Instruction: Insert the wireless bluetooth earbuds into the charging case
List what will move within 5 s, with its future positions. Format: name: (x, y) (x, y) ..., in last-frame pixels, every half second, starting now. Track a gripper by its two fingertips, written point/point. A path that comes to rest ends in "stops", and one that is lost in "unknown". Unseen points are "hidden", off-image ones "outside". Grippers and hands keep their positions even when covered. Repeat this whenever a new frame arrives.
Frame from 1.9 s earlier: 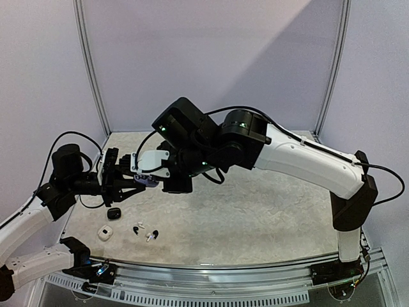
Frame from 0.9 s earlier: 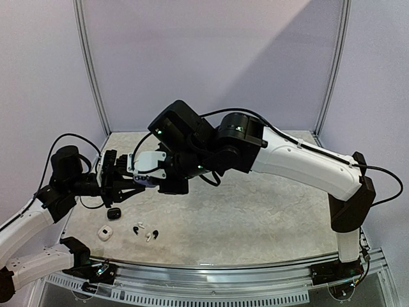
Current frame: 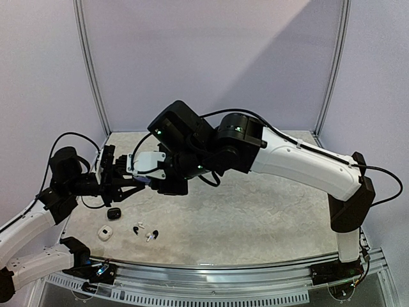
purple charging case: (144, 177) (146, 177) (146, 176) (147, 176) (146, 180) (146, 175) (148, 156) (148, 156) (152, 165) stops
robot's left gripper: (144, 178)/(144, 185) (145, 180)/(145, 186) (145, 180)/(145, 186) (145, 182)/(146, 188) (142, 182)/(143, 189) (143, 177)/(145, 183) (145, 157)/(148, 158) (146, 161)/(149, 158) (142, 171)/(155, 157) (122, 166)/(132, 174) (112, 201)/(108, 220)
robot's right gripper: (151, 184)/(152, 170) (149, 178)/(150, 169) (155, 174)/(155, 168) (152, 168)/(154, 162) (144, 161)/(148, 154) (159, 174)/(164, 167) (215, 154)/(232, 146) (213, 147)/(233, 137) (215, 149)/(234, 139) (206, 148)/(227, 134) (203, 148)/(224, 133)

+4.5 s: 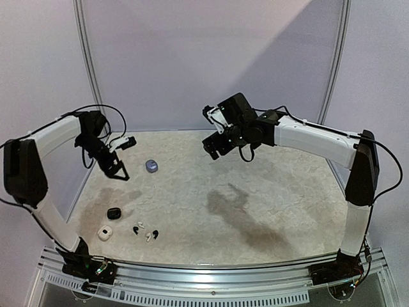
black charging case: (114, 214) (114, 214) (115, 213) (121, 197) (140, 169) (157, 153) (159, 153) (161, 155) (161, 132) (151, 136) (147, 139)
robot's left gripper: (120, 168)/(128, 179) (112, 201)/(109, 220) (115, 208)/(112, 220) (116, 208)/(114, 217) (148, 154)/(148, 168) (157, 147)/(159, 161) (158, 147)/(161, 161) (155, 139)/(162, 167) (147, 155)/(147, 166) (146, 142)/(144, 154) (146, 140)/(145, 149)
robot's right gripper: (206, 148)/(227, 134) (203, 148)/(224, 132) (202, 150)/(221, 134) (203, 149)/(223, 134) (194, 128)/(209, 129) (158, 148)/(169, 149) (157, 151)/(163, 152) (162, 154)/(166, 154) (166, 131)/(167, 127) (153, 139)/(153, 133) (148, 142)/(149, 136)

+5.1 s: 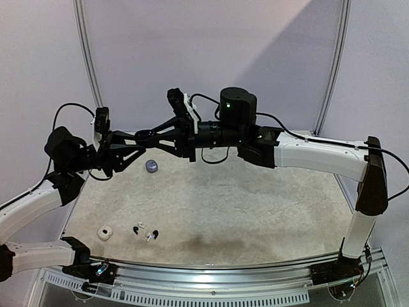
black charging case: (146, 139) (147, 142) (151, 151) (152, 152) (147, 148) (128, 141) (121, 150) stops
robot's left gripper: (146, 140)/(144, 148) (147, 143)/(146, 148) (149, 154)/(149, 160) (149, 160)/(149, 166) (146, 154)/(148, 157) (124, 146)/(128, 146) (119, 155)/(123, 156) stops
robot's right gripper: (148, 142)/(149, 136) (147, 146)/(151, 132) (145, 149)/(150, 138) (148, 149)/(155, 140) (151, 140)/(161, 131) (163, 160)/(180, 158) (151, 228)/(164, 219) (154, 231)/(162, 225) (156, 235)/(162, 229) (163, 235)/(166, 231) (170, 232)/(171, 231)

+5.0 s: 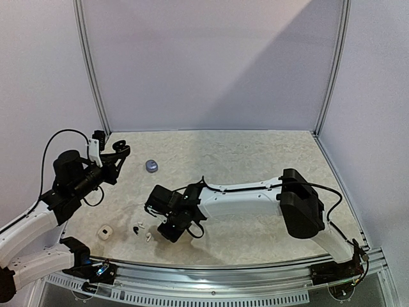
black charging case: (121, 149) (126, 149) (130, 150) (133, 151) (135, 151) (135, 152) (135, 152) (137, 152) (137, 147) stops
black earbud: hidden hidden hidden (234, 241) (234, 241) (234, 241) (235, 240) (214, 215) (155, 142) (140, 139) (141, 144)
robot's left gripper: (120, 155)/(124, 156) (121, 155)/(125, 156) (130, 157)/(133, 159) (131, 157)/(135, 159) (132, 158)/(136, 160) (133, 158)/(136, 160) (134, 158)/(137, 160) (135, 158)/(138, 160) (135, 153)/(138, 158) stops
robot's right gripper: (170, 232)/(171, 231) (200, 235)/(201, 234) (236, 245)/(239, 243) (224, 239)/(241, 228) (230, 237)/(238, 229) (228, 241)/(234, 235) (232, 243)/(235, 239) (213, 217)/(216, 214) (153, 138)/(158, 134) (135, 135)/(139, 131) (137, 139)/(140, 134)

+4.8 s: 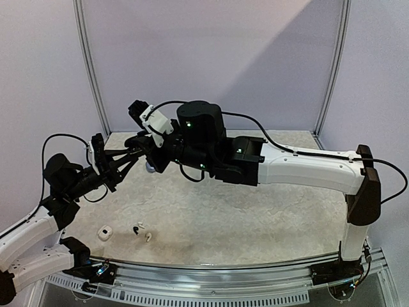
black charging case: (135, 146) (135, 146) (136, 146) (135, 145) (135, 145) (135, 145) (135, 146) (135, 146) (134, 145) (127, 146) (119, 147)
black earbud: (141, 143) (141, 145) hidden hidden hidden hidden hidden hidden hidden hidden (121, 147)
robot's left gripper: (134, 151)/(137, 156) (134, 151)/(136, 156) (134, 151)/(137, 156) (134, 151)/(137, 156) (134, 151)/(136, 155) (133, 151)/(136, 155) (134, 152)/(136, 156) (133, 151)/(136, 155) (133, 151)/(136, 154) (128, 150)/(131, 151) (117, 153)/(122, 154)
robot's right gripper: (135, 140)/(139, 136) (139, 140)/(143, 136) (140, 142)/(144, 137) (140, 141)/(144, 137) (140, 141)/(143, 137) (139, 142)/(142, 137) (138, 144)/(143, 138) (137, 145)/(143, 138) (135, 144)/(142, 135) (129, 136)/(146, 121) (132, 192)/(147, 180)

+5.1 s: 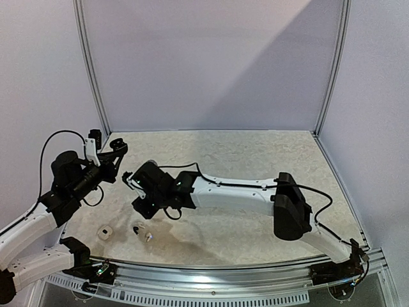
robot's right gripper: (134, 209)/(144, 199) (125, 231)/(130, 220) (130, 234)/(134, 224) (133, 235)/(136, 225) (134, 233)/(135, 229) (136, 236)/(138, 229) (140, 235)/(142, 229) (139, 236)/(141, 230) (138, 236)/(139, 232) (138, 227)/(140, 224) (178, 196)/(182, 193)

